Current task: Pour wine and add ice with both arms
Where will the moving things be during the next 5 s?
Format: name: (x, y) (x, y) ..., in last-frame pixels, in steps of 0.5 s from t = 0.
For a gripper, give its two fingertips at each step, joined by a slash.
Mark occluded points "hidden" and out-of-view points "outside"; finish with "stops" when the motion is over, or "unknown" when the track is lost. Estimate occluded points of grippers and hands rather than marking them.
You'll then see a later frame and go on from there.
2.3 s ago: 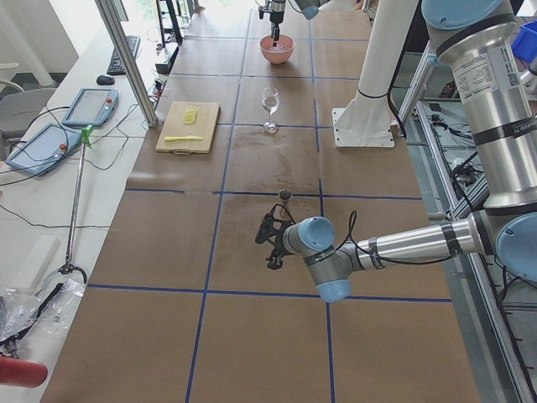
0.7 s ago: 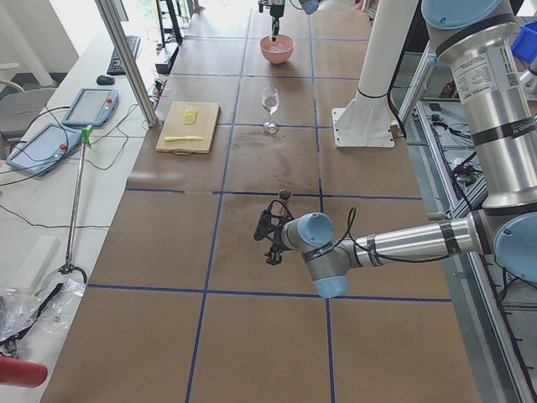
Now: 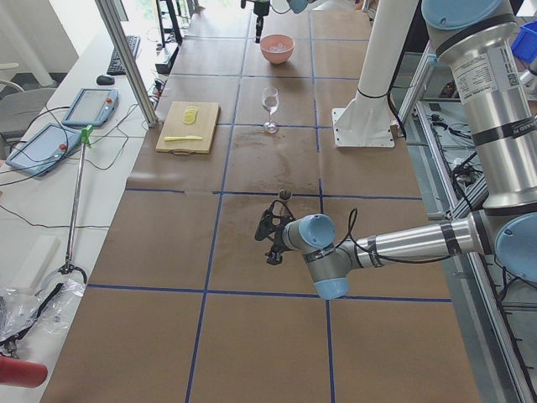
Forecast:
clear ice cube: (258, 42) (262, 56) (267, 70) (271, 84) (271, 94) (270, 102) stops
robot's left gripper: (268, 255)/(276, 230) (267, 253)/(276, 228) (266, 252)/(275, 228) (266, 253)/(275, 228) (266, 253)/(275, 228) (267, 255)/(276, 231) (264, 265)/(274, 241) (246, 280)/(259, 255) (235, 268)/(249, 243) (227, 278)/(240, 250) (239, 282)/(248, 252)
robot's right gripper: (258, 55)/(259, 53) (265, 77)/(267, 76) (266, 84)/(268, 83) (270, 87)/(272, 86) (270, 88)/(274, 84) (270, 70)/(276, 66) (260, 41)/(264, 36) (250, 18)/(250, 13) (250, 12)/(247, 5) stops

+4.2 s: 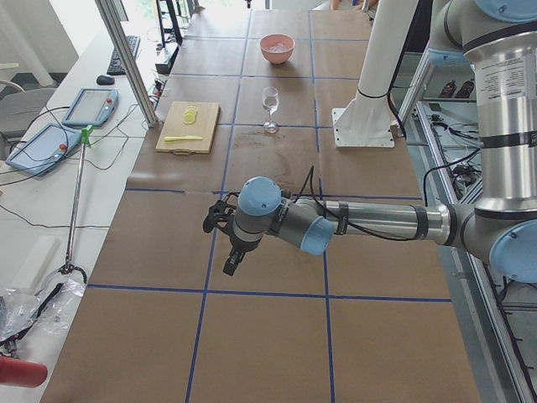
robot's left gripper: (230, 272)/(244, 246) (232, 283)/(242, 253) (247, 283)/(256, 253) (255, 283)/(265, 253) (254, 272)/(266, 244) (250, 279)/(263, 252) (247, 285)/(260, 256) (248, 289)/(260, 260) (251, 285)/(257, 255) (252, 282)/(258, 251) (247, 278)/(255, 247)

